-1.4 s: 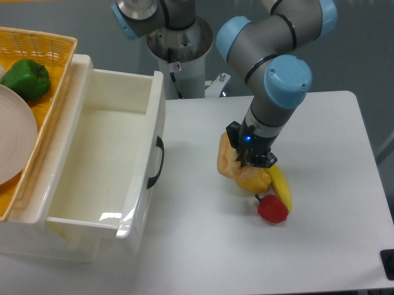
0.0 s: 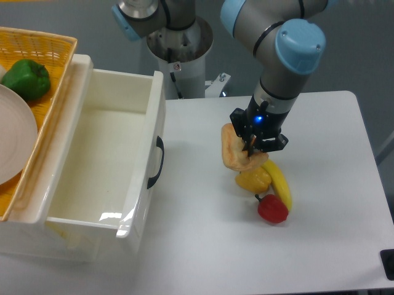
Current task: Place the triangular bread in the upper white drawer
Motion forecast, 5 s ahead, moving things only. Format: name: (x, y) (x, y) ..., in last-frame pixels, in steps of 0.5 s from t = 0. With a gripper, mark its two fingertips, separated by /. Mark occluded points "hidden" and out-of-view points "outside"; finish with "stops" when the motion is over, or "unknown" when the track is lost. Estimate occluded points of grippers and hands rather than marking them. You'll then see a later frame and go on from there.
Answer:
triangular bread: (241, 149) (226, 146) (204, 137) (172, 121) (140, 111) (127, 114) (117, 121) (114, 127) (110, 130) (108, 133) (106, 147)
gripper: (249, 151)/(247, 150) (240, 149)/(237, 148) (217, 138)/(213, 136) (184, 121)/(180, 120) (146, 110)/(142, 108) (140, 116)/(136, 114) (125, 125)/(121, 122) (124, 131)/(119, 128) (119, 134)/(115, 131) (117, 137)/(112, 134) (115, 141)/(107, 135)

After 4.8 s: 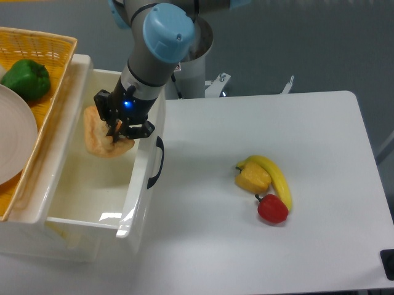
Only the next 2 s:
triangular bread: (106, 134) (106, 162) (88, 168) stops
gripper: (116, 139)/(109, 134) (120, 144)/(101, 130) (120, 142)/(100, 127) (120, 132)/(99, 117) (169, 133)/(144, 118)

